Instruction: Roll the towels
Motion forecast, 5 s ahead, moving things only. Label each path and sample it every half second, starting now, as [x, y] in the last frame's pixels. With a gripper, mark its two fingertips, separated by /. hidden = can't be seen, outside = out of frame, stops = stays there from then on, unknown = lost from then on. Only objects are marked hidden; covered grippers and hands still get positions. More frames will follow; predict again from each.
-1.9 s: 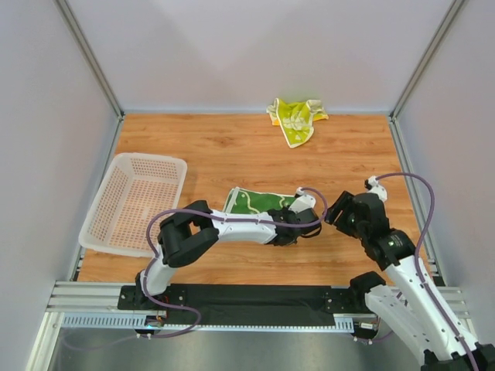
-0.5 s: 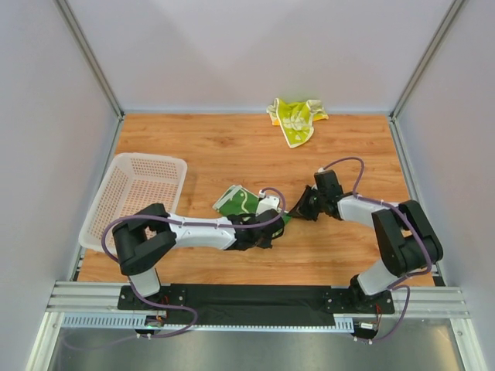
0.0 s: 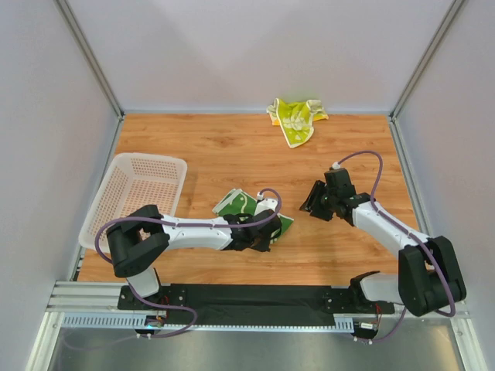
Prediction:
green patterned towel: [253, 216] [255, 219] [252, 221] [247, 220] [241, 218] [240, 218] [237, 216] [237, 216] [236, 213] stops
robot's left gripper: [266, 243]/[267, 243] [269, 244]/[270, 244] [259, 248]/[260, 248] [254, 243]/[254, 243] [248, 241]/[248, 241] [247, 242]/[247, 242] [243, 244]/[250, 236] [240, 225]/[253, 225] [249, 232]/[260, 237] [254, 230]/[266, 236] [247, 232]/[258, 238]
robot's right gripper: [302, 209]/[310, 213] [306, 207]/[314, 211] [299, 208]/[307, 211] [278, 217]/[283, 217] [262, 225]/[266, 225] [256, 231]/[259, 231] [254, 226]/[256, 226] stops

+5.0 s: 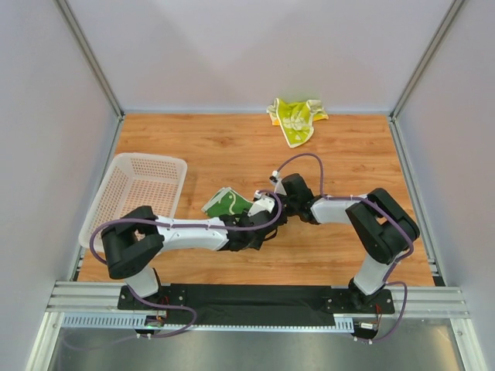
green patterned towel: [235, 212] [235, 211] [234, 211] [235, 211] [237, 212] [247, 221] [260, 238] [252, 239] [248, 242] stops
robot's left gripper: [247, 233]/[258, 238] [245, 232]/[257, 238] [245, 233]/[254, 237] [250, 231]/[252, 231] [251, 232]/[253, 233] [260, 242]/[262, 243] [266, 261]/[267, 261] [256, 259]/[257, 258] [257, 259]/[258, 258] [255, 256]/[255, 255] [255, 255]/[255, 254]
robot's right gripper: [255, 224]/[257, 224] [254, 224]/[256, 224] [254, 221]/[256, 221] [258, 216]/[260, 216] [271, 202]/[273, 203] [290, 200]/[293, 201] [296, 212]/[299, 213] [292, 218]/[298, 220] [273, 232]/[287, 234] [268, 241]/[282, 241] [262, 243]/[273, 244]

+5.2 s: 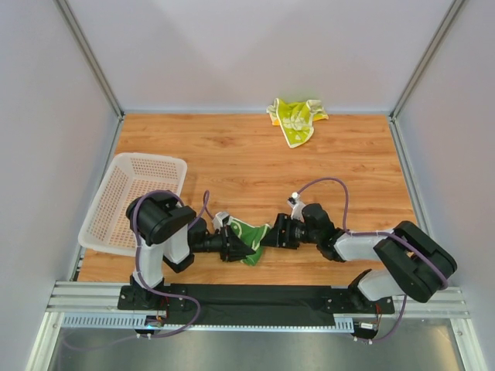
robot's left gripper: [254, 255]/[255, 254] [254, 255]/[255, 254] [254, 256]/[255, 254] [255, 253]/[255, 252] [252, 253]/[255, 249] [240, 244]/[246, 242] [250, 255]/[255, 256] [250, 255]/[256, 257] [244, 255]/[257, 260] [244, 255]/[251, 259] [244, 256]/[250, 258]
robot's right gripper: [260, 242]/[269, 244] [259, 241]/[268, 243] [259, 245]/[264, 246] [258, 242]/[259, 242] [257, 242]/[258, 242] [257, 242]/[258, 242] [257, 243]/[258, 243] [257, 243]/[258, 243] [258, 244]/[259, 244] [257, 243]/[264, 243] [259, 236]/[269, 236]

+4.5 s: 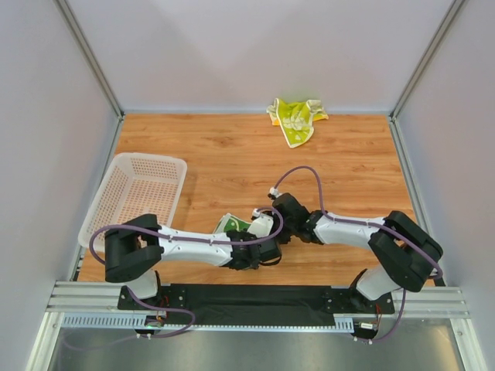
green patterned towel: [243, 237] [242, 237] [241, 237] [243, 243] [246, 248] stops
robot's left gripper: [243, 255]/[251, 259] [244, 255]/[250, 258] [245, 255]/[251, 257] [253, 268]/[257, 269] [252, 267]/[255, 267] [251, 268]/[253, 267] [251, 268]/[253, 266] [251, 269]/[253, 267] [251, 269]/[253, 267] [250, 269]/[252, 268] [233, 263]/[246, 261]
robot's right gripper: [257, 243]/[265, 243] [259, 236]/[269, 236] [257, 229]/[265, 230] [280, 215]/[287, 217] [285, 219]/[294, 221] [278, 237]/[286, 239] [272, 246]/[280, 248] [266, 249]/[273, 251] [258, 248]/[264, 250] [259, 250]/[260, 250] [260, 245]/[262, 246]

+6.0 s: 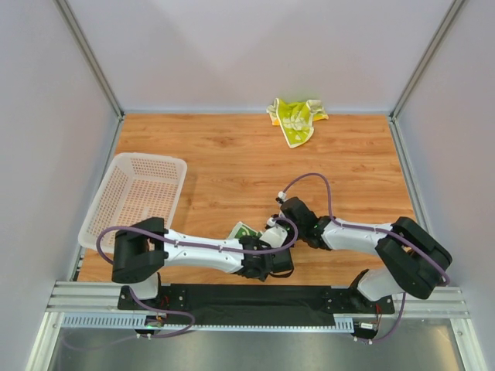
green patterned towel: [254, 245] [253, 245] [255, 243] [259, 245] [260, 250] [259, 254] [258, 254] [257, 254] [255, 254] [252, 251] hidden
robot's left gripper: [249, 262]/[261, 269] [245, 261]/[252, 266] [253, 261]/[253, 261] [259, 264]/[259, 264] [261, 268]/[261, 268] [261, 271]/[261, 271] [260, 269]/[260, 269] [260, 270]/[260, 270] [259, 270]/[259, 270] [249, 269]/[258, 266] [237, 264]/[252, 268]
robot's right gripper: [262, 247]/[264, 247] [260, 245]/[262, 245] [265, 241]/[267, 242] [280, 227]/[289, 230] [290, 223]/[300, 227] [284, 231]/[294, 235] [282, 242]/[290, 245] [272, 251]/[281, 253] [263, 251]/[269, 252] [261, 248]/[263, 249] [259, 244]/[261, 245]

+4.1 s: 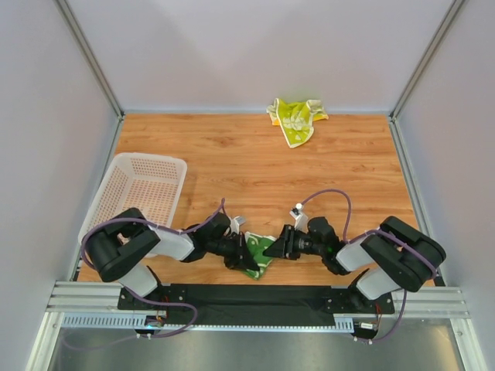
green patterned towel: [254, 254] [252, 251] hidden [255, 248] [255, 247] [254, 246] [257, 246] [272, 248] [279, 257] [270, 256] [262, 254]
robot's left gripper: [258, 270]/[258, 270] [248, 267]/[260, 266] [236, 259]/[251, 265] [247, 258]/[260, 269] [246, 257]/[257, 267] [244, 257]/[252, 263] [253, 257]/[258, 261] [270, 262]/[273, 266] [271, 269]/[274, 273] [260, 266]/[263, 268] [252, 262]/[255, 262]
robot's right gripper: [263, 252]/[266, 253] [260, 246]/[262, 247] [258, 245]/[260, 245] [257, 245]/[259, 245] [256, 245]/[258, 245] [254, 244]/[256, 245] [264, 243]/[266, 243] [282, 243]/[290, 246] [299, 230]/[310, 236] [299, 228]/[310, 235] [283, 229]/[294, 234]

